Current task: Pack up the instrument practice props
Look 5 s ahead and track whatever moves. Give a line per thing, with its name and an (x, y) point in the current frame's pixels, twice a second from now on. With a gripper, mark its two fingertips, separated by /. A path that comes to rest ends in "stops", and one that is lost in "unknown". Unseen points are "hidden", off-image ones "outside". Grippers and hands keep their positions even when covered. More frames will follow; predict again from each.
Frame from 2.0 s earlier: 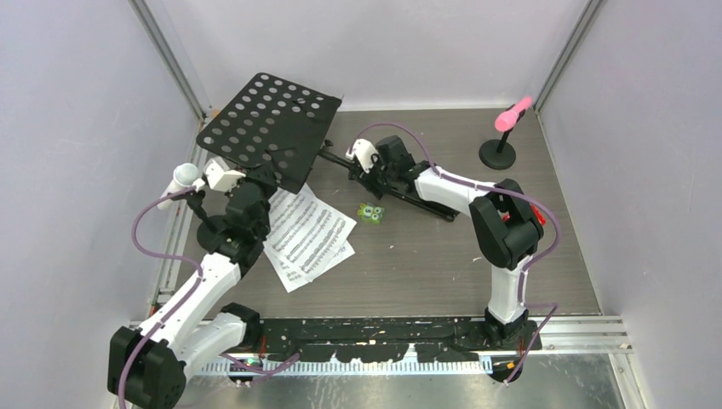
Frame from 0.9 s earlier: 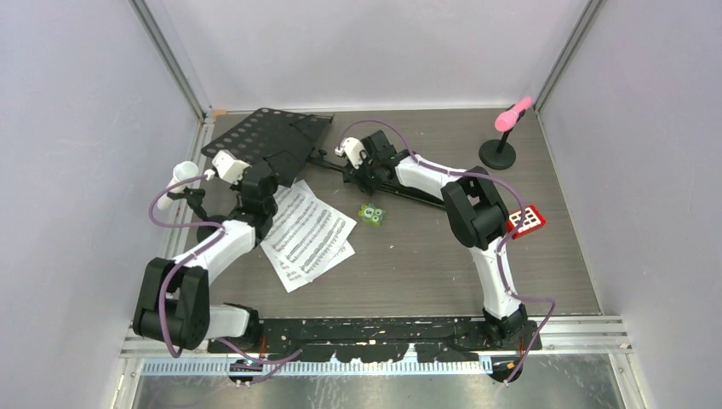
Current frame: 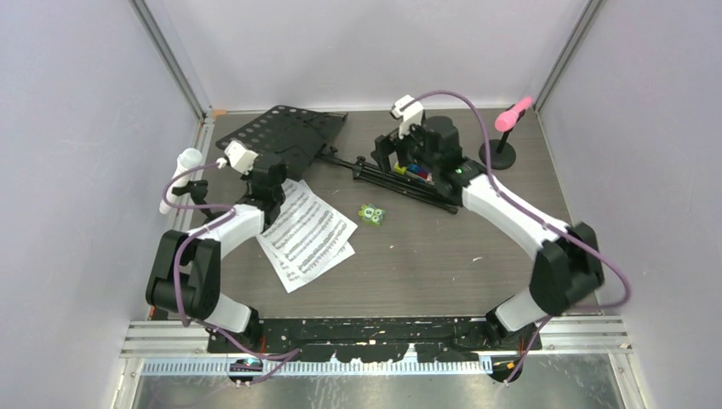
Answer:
robot's left gripper: (269, 165)/(273, 160) (262, 190)/(283, 173) (253, 186)/(281, 168) (248, 191)/(279, 179) (223, 232)/(253, 210) (213, 231)/(244, 211) (198, 236)/(226, 214) (195, 224)/(219, 204) (195, 209)/(212, 193) (199, 199)/(210, 190) (202, 196)/(208, 191)
robot's right gripper: (373, 155)/(399, 136) (390, 179)/(418, 162) (398, 185)/(427, 172) (413, 193)/(445, 191) (423, 205)/(455, 209) (417, 210)/(447, 214) (413, 213)/(443, 216) (409, 215)/(439, 217) stops

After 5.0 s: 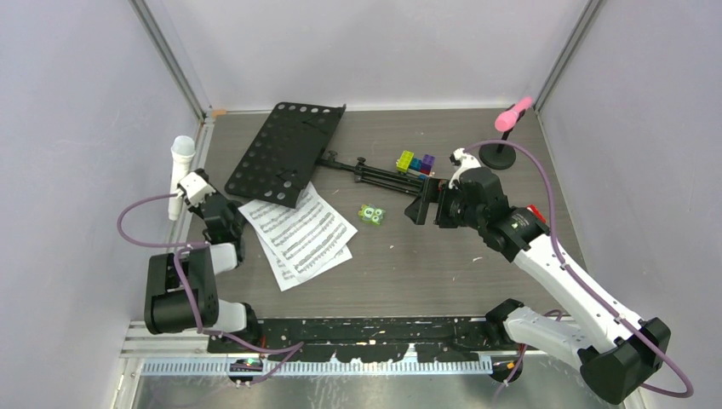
white microphone: (179, 173) (163, 173) (217, 162) (327, 190) (396, 219) (409, 223) (410, 218) stops
black round-base microphone stand: (213, 207) (205, 207) (253, 207) (331, 238) (384, 258) (400, 254) stops
robot's left gripper: (202, 196)/(208, 191) (185, 196)/(193, 190) (227, 186)/(236, 183) (335, 207)/(341, 212) (402, 245)/(404, 253) (415, 237)/(418, 246) (405, 222)/(417, 250) (381, 235)/(393, 264) (346, 221)/(364, 255) stops
robot's right gripper: (407, 212)/(437, 213) (407, 213)/(437, 214) (413, 210)/(442, 211) (434, 209)/(465, 210) (462, 213)/(491, 213) (464, 218)/(495, 219) (464, 219)/(495, 220) (455, 227)/(485, 227) (435, 234)/(458, 225) (422, 237)/(442, 226) (392, 253)/(416, 234)

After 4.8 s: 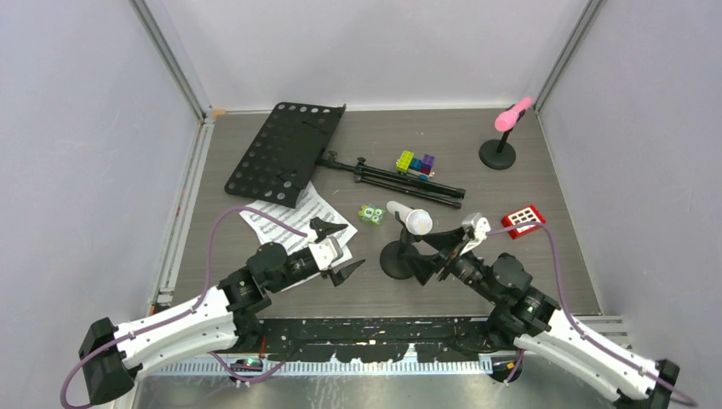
robot's left gripper: (348, 226)/(365, 258) (343, 225)/(361, 257) (342, 224)/(361, 257) (369, 194)/(386, 233) (390, 192)/(395, 234) (408, 194)/(408, 234) (424, 204)/(423, 232) (425, 201)/(423, 235) (426, 210)/(425, 226) stops
robot's right gripper: (401, 254)/(421, 236) (395, 242)/(420, 227) (398, 232)/(419, 220) (400, 234)/(418, 223) (405, 234)/(419, 226) (404, 235)/(417, 227) (403, 236)/(416, 227) (402, 236)/(415, 227) (401, 236)/(415, 228) (401, 236)/(414, 228) (397, 240)/(419, 226)

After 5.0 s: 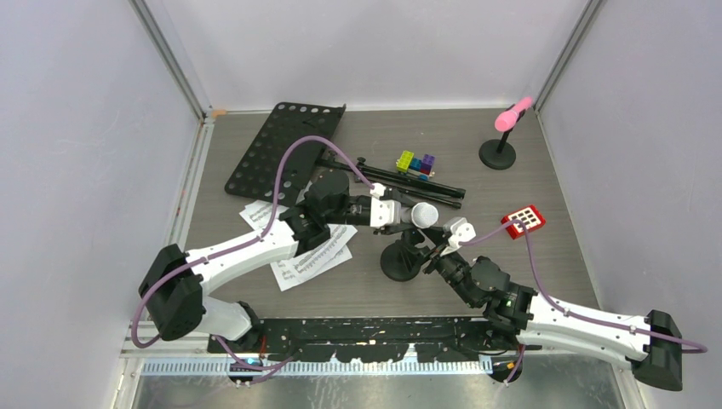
white microphone: (414, 214) (414, 215) (399, 192) (330, 182) (306, 230) (291, 262) (291, 260) (316, 252) (328, 249) (340, 247) (340, 246)
robot's left gripper: (424, 210)/(423, 225) (424, 211)/(423, 226) (406, 182)/(409, 198) (333, 179)/(345, 186) (279, 230)/(289, 227) (275, 246)/(285, 240) (276, 242)/(284, 235) (272, 241)/(289, 227) (264, 234)/(284, 221) (266, 240)/(287, 228) (268, 239)/(290, 229)
robot's right gripper: (397, 241)/(419, 226) (405, 235)/(411, 232) (405, 237)/(415, 230) (404, 237)/(415, 230) (391, 239)/(420, 219) (394, 236)/(422, 215) (403, 235)/(430, 216) (424, 218)/(459, 214) (427, 208)/(464, 209) (464, 182)/(496, 199) (496, 180)/(521, 205)

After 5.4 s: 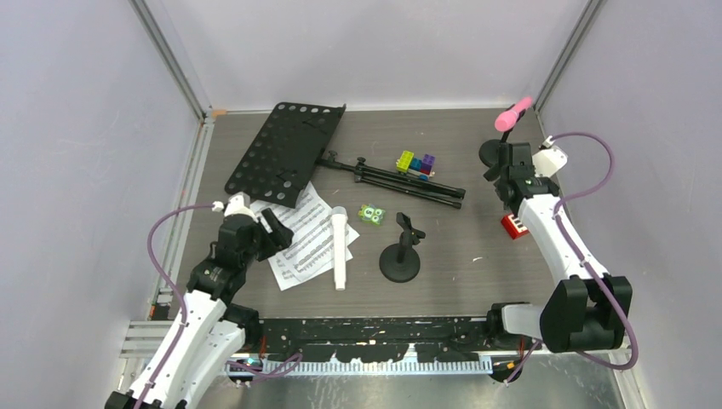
pink microphone: (512, 114) (512, 112) (511, 113) (509, 112) (506, 111) (504, 110) (503, 110) (515, 97) (538, 76) (497, 76) (416, 122)
black round-base microphone stand: (501, 146) (501, 146) (500, 146) (498, 145) (497, 144) (495, 143) (493, 143) (499, 136) (511, 122) (460, 127) (390, 176)
robot's left gripper: (269, 241)/(290, 231) (269, 236)/(291, 226) (271, 235)/(293, 226) (272, 233)/(293, 224) (272, 232)/(293, 224) (273, 230)/(294, 222) (273, 231)/(294, 223) (273, 230)/(293, 222) (273, 227)/(294, 221) stops
robot's right gripper: (500, 179)/(525, 204) (496, 160)/(522, 179) (492, 150)/(520, 165) (486, 139)/(516, 149) (480, 135)/(510, 140) (487, 127)/(513, 132) (493, 128)/(501, 129) (499, 127)/(507, 129) (521, 95)/(531, 98) (464, 92)/(474, 91) (379, 137)/(385, 132)

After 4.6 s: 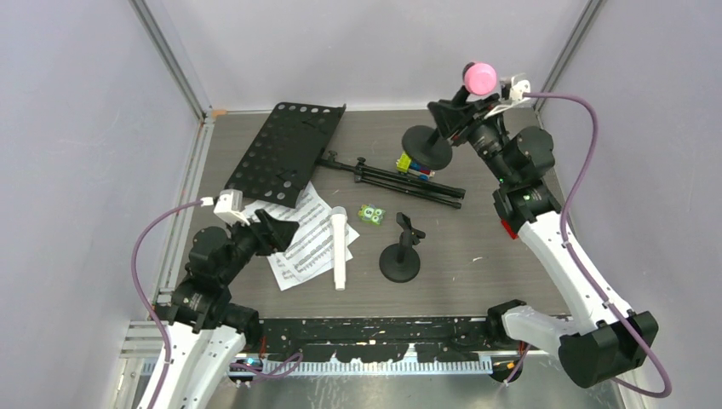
black round-base microphone stand: (402, 251) (402, 251) (402, 251) (402, 251) (405, 249) (413, 243) (421, 238) (429, 233) (435, 231) stops
pink microphone: (479, 78) (392, 138) (385, 197) (379, 255) (375, 283) (377, 259) (378, 235) (375, 230) (369, 241) (369, 250) (364, 250)
black round-base microphone stand: (440, 131) (371, 193) (370, 232) (371, 271) (374, 288) (380, 271) (387, 254) (385, 250) (377, 258) (375, 268) (370, 269)
robot's left gripper: (277, 223)/(297, 222) (271, 222)/(291, 224) (264, 225)/(284, 229) (266, 228)/(285, 233) (272, 230)/(290, 235) stops
robot's right gripper: (433, 103)/(441, 100) (351, 173)/(355, 165) (330, 262)/(330, 250) (346, 295)/(345, 283) (359, 298)/(360, 287) (361, 270)/(365, 261) (364, 241)/(370, 234) (389, 221)/(397, 215) (359, 249)/(366, 241) (356, 258)/(373, 243) (357, 267)/(378, 245)

